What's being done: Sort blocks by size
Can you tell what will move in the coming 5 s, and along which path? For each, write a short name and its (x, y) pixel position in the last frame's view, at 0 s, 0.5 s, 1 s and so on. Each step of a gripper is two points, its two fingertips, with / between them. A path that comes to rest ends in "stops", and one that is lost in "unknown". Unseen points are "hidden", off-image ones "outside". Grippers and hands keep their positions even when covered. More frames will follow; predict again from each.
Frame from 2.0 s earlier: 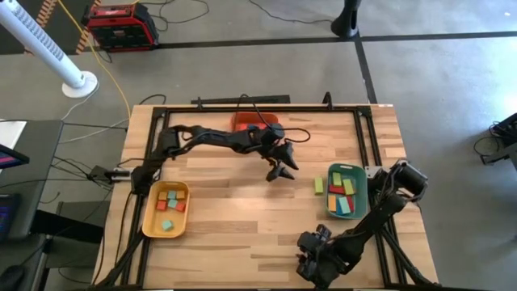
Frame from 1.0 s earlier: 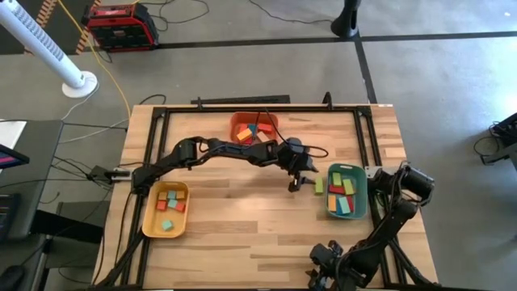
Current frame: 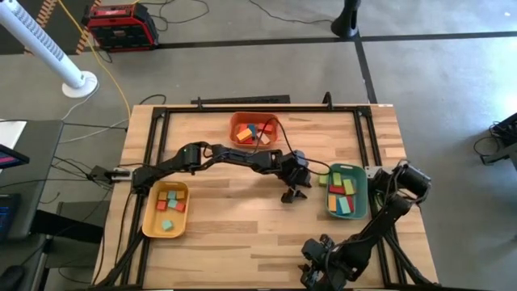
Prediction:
light green rectangular block: (323, 179) (323, 178) (322, 177) (322, 177) (322, 177) (321, 178) (322, 182) (318, 190) stops
robot's left gripper: (308, 188)/(305, 197) (299, 171)/(296, 180) (279, 151)/(274, 162) (252, 155)/(248, 167) (234, 175)/(229, 186) (231, 177)/(226, 188) (231, 178)/(226, 188) (232, 177)/(227, 188) stops
robot's right gripper: (298, 268)/(304, 256) (307, 241)/(315, 229) (309, 203)/(315, 190) (312, 168)/(319, 156) (317, 162)/(327, 155) (320, 173)/(330, 169) (312, 179)/(323, 175) (303, 187)/(312, 183) (309, 187)/(316, 179) (311, 191)/(320, 181) (311, 193)/(319, 181)

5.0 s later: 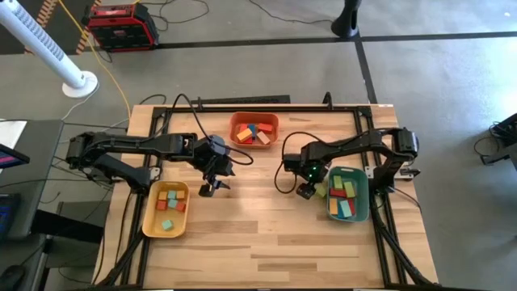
light green rectangular block: (320, 190) (320, 190) (317, 188) hidden (263, 127) hidden hidden (272, 133) stops
robot's left gripper: (234, 176)/(230, 187) (234, 176)/(230, 187) (231, 174)/(227, 185) (232, 168)/(229, 179) (230, 179)/(227, 190) (237, 189)/(232, 200) (240, 195)/(235, 206) (239, 191)/(236, 202) (223, 167)/(222, 180) (212, 161)/(211, 174) (211, 159)/(211, 172)
robot's right gripper: (311, 193)/(319, 181) (316, 195)/(322, 185) (303, 189)/(307, 183) (264, 166)/(267, 160) (259, 132)/(262, 127) (258, 123)/(261, 118) (258, 130)/(262, 124) (258, 127)/(263, 117) (270, 133)/(273, 120) (299, 151)/(300, 136) (310, 166)/(309, 151)

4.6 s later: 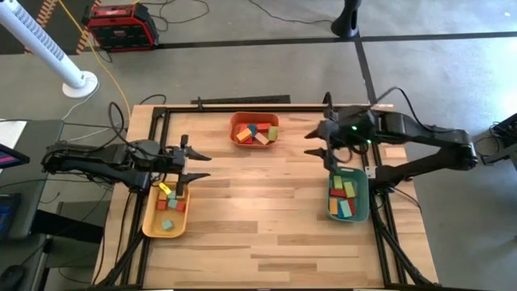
robot's left gripper: (212, 160)/(211, 173) (209, 159)/(209, 171) (205, 159)/(206, 171) (200, 158)/(202, 170) (199, 159)/(201, 171) (201, 163)/(203, 175) stops
robot's right gripper: (303, 154)/(304, 139) (311, 169)/(310, 154) (315, 182)/(313, 167) (323, 182)/(321, 169) (327, 179)/(326, 168) (325, 177)/(325, 166) stops

